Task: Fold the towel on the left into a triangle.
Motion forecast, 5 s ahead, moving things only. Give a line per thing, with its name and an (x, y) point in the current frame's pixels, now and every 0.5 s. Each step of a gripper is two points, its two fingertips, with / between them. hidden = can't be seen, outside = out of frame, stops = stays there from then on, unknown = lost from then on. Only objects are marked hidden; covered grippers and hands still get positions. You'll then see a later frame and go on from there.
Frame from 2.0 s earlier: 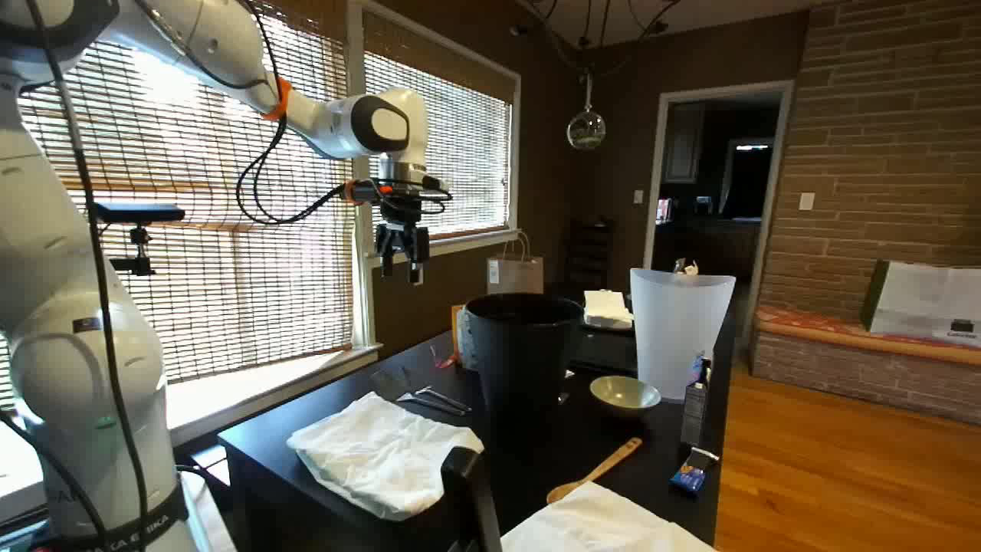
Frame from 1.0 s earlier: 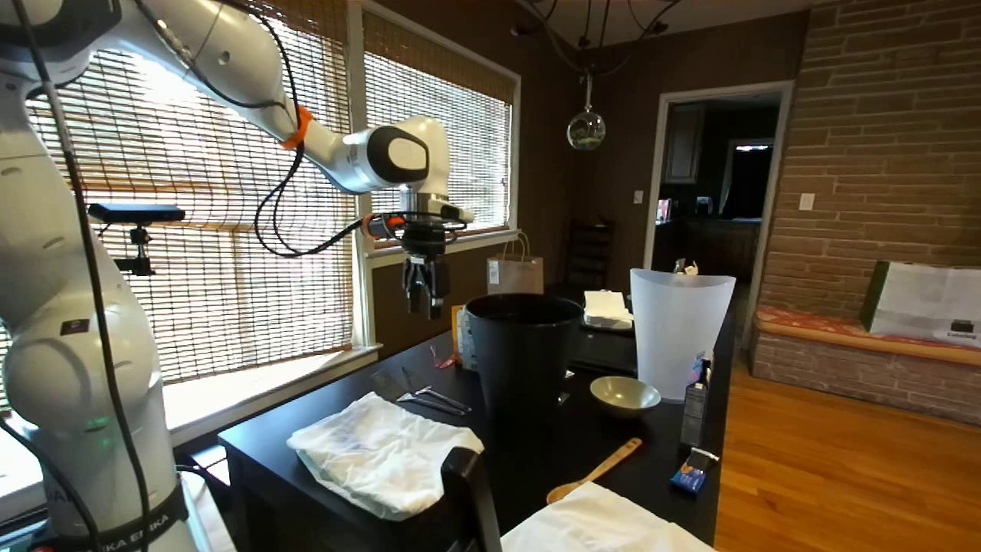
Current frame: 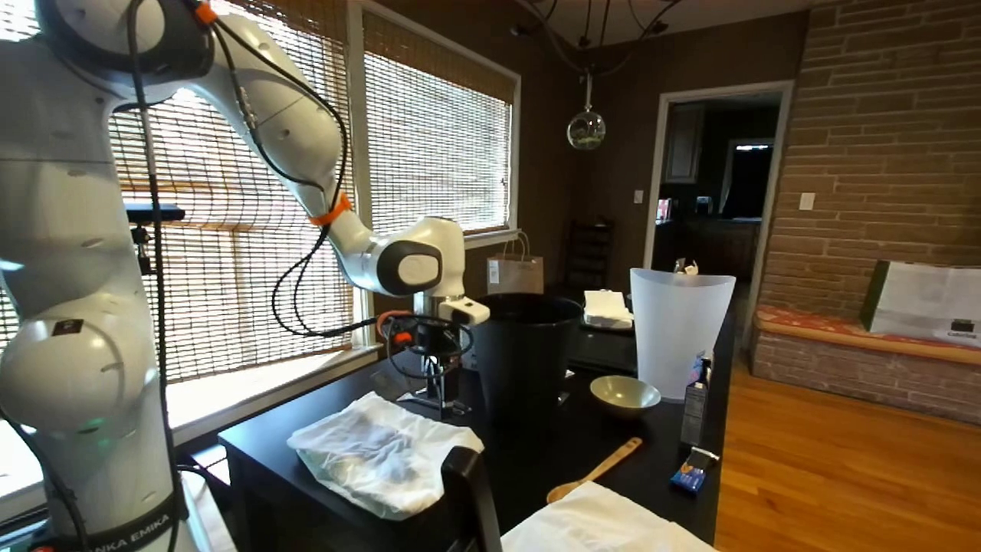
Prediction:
gripper: (447, 417)/(434, 397) (457, 442)/(445, 420) (468, 445)/(455, 423) (468, 444)/(455, 423) (473, 439)/(459, 418) (479, 446)/(467, 428) (495, 447)/(490, 441) (502, 448)/(500, 444) (499, 451)/(490, 434) (484, 453)/(472, 433) (479, 451)/(474, 441)

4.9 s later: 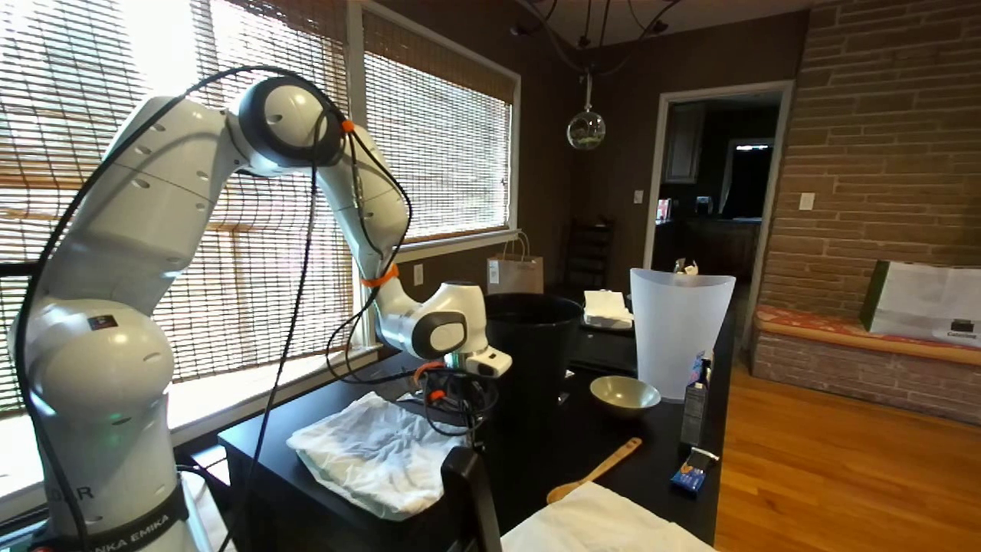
white towel: (385, 454) (395, 456) (422, 460) (437, 462) (434, 460) (426, 457) (424, 456) (422, 455) (414, 455) (408, 453) (403, 452)
gripper: (479, 452)/(472, 440) (485, 448)/(484, 446) (514, 447)/(514, 446) (534, 432)/(534, 431) (490, 412)/(490, 412) (462, 407)/(461, 406) (460, 408)/(459, 407) (435, 407)/(435, 406) (407, 410)/(406, 409) (387, 412)/(387, 411) (376, 420)/(376, 419)

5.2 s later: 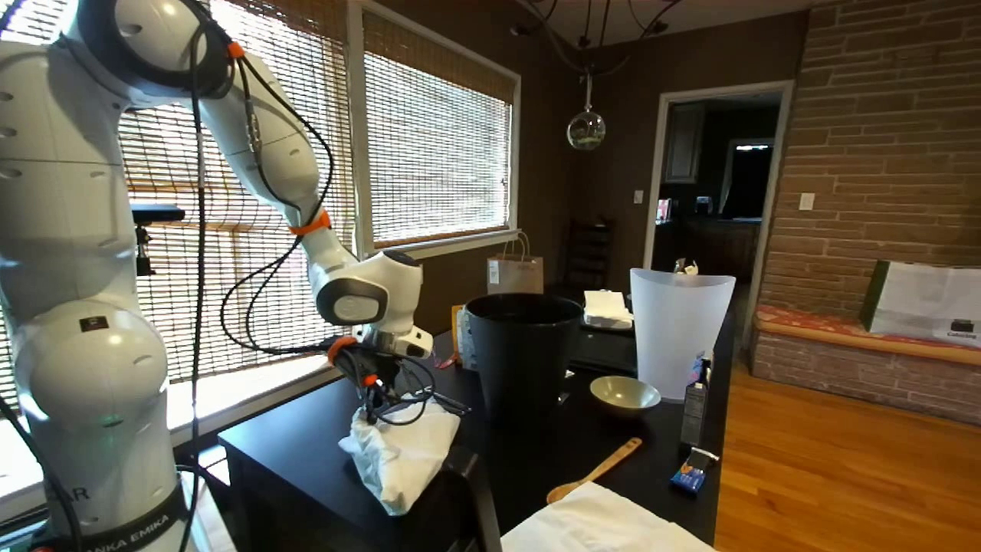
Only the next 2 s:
gripper: (372, 423)/(371, 422) (369, 431)/(362, 424) (375, 436)/(355, 415) (389, 418)/(366, 392) (423, 392)/(397, 373)

